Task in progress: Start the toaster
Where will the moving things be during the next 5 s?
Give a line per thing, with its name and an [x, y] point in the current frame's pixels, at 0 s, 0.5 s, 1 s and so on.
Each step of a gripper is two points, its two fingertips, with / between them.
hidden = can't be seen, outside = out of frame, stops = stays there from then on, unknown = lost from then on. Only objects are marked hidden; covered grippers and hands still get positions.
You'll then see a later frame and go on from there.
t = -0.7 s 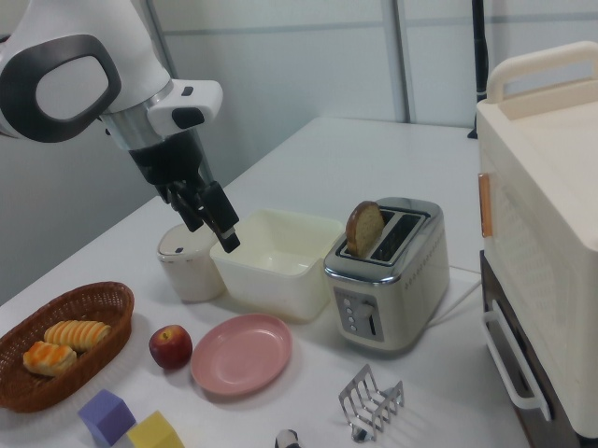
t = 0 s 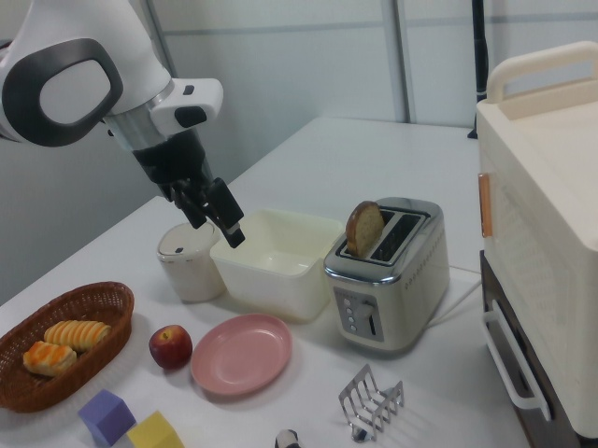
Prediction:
slice of bread: [365, 232] [365, 232] [365, 232] [365, 232] [365, 232] [365, 232] [365, 232] [365, 232] [367, 241] [369, 250] [367, 240]
toaster lever: [364, 310] [364, 310] [364, 310] [364, 310] [364, 310] [364, 310] [364, 310] [364, 310] [366, 322] [368, 334] [366, 322]
gripper: [239, 243]/[205, 226] [238, 238]/[205, 220] [238, 259]/[228, 253] [282, 276]/[282, 276] [346, 308]/[346, 307] [371, 316]/[370, 316] [370, 310]/[370, 309] [365, 309]/[365, 309] [367, 319]/[366, 319] [371, 334]/[370, 334] [372, 337]/[371, 337]

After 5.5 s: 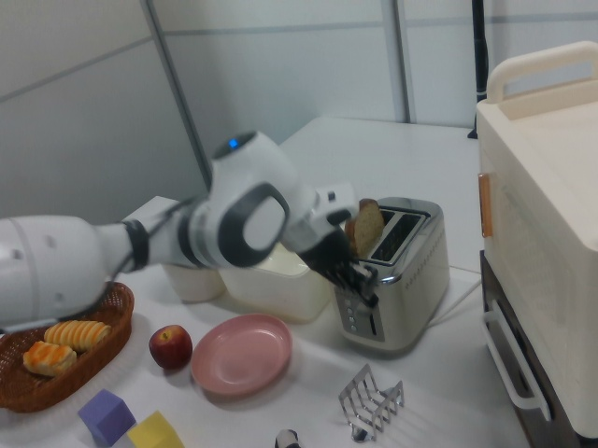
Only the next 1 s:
gripper: [374, 304]/[374, 304] [324, 249]/[321, 248] [289, 257]/[268, 248]

